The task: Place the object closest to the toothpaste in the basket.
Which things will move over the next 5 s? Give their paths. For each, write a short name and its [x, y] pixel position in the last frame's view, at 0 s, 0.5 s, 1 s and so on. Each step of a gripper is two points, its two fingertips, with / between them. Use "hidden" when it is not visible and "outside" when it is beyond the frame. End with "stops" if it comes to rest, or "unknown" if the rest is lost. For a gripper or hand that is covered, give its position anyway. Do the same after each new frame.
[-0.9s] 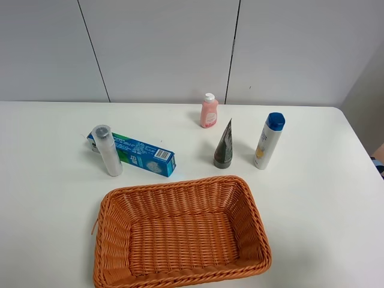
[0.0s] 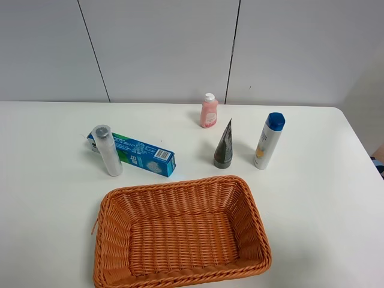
white bottle with clear cap: [107, 151] [107, 151] [107, 151] [107, 151] [107, 151] [107, 151] [107, 148] [102, 129] [75, 117] [93, 147] [126, 192]
black robot gripper: outside outside [79, 139]/[65, 125] [103, 147]/[92, 133] [117, 148]/[107, 134] [119, 144]/[110, 131] [119, 138]/[110, 126] [111, 118]/[103, 107] [85, 100]/[76, 92] [108, 132]/[92, 123] [147, 179]/[126, 168]

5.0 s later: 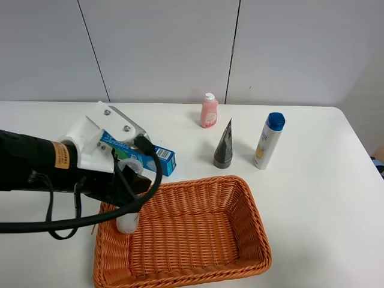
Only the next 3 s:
white bottle with clear cap: [128, 196] [153, 206] [192, 232] stops
black robot gripper: [150, 183]/[129, 171] [167, 187]/[149, 173] [91, 74]/[84, 64] outside outside outside outside

